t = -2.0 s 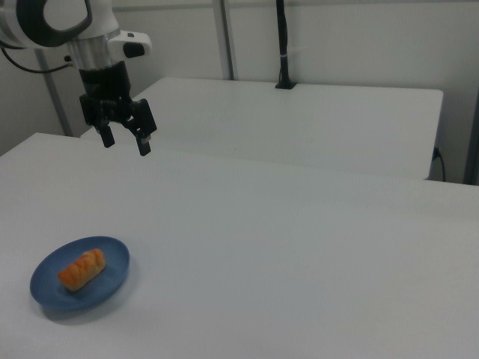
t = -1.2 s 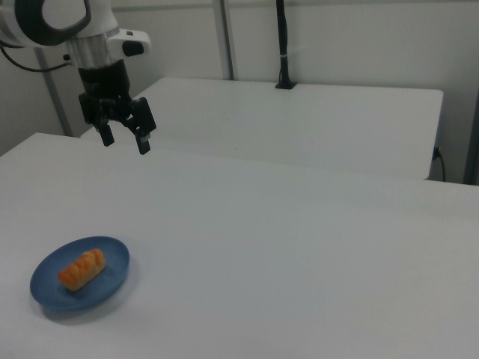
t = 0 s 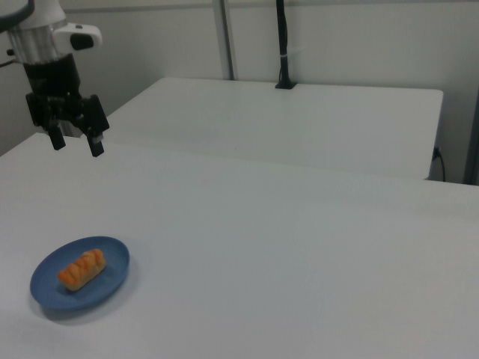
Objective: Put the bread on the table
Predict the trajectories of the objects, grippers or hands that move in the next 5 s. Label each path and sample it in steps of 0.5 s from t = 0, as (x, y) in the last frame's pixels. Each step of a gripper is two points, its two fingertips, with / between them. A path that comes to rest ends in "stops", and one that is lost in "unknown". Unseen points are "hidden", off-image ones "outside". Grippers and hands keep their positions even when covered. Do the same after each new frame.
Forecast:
golden bread roll: (82, 269) (82, 269) (82, 269) (82, 269) (82, 269) (82, 269) (82, 269) (79, 260) (74, 248) (59, 227) (41, 204)
gripper: (100, 155)/(65, 149) (103, 192)/(72, 186) (103, 228)/(74, 221) (96, 249)/(69, 241) (97, 265)/(72, 254) (95, 274)/(71, 263) (90, 274)/(77, 269) (85, 272)/(82, 270) (80, 259)/(77, 258) (63, 217)/(60, 216) (55, 199)/(52, 199)

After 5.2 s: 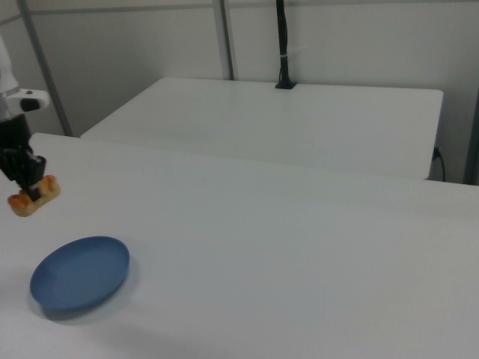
golden bread roll: (34, 196) hidden hidden hidden hidden hidden hidden hidden (0, 254) stops
gripper: (40, 199)/(37, 199) outside outside outside outside outside outside outside outside (21, 222)/outside (84, 191)/(56, 190)

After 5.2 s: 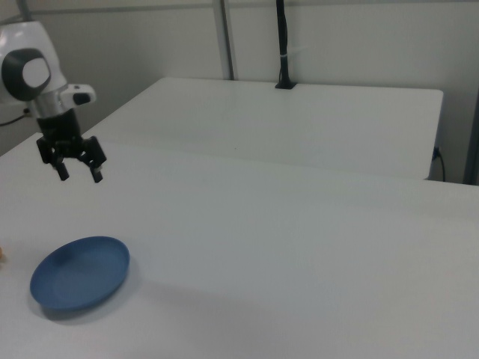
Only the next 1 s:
gripper: (99, 182)/(69, 180) (131, 159)/(97, 153) (139, 164)/(106, 157)

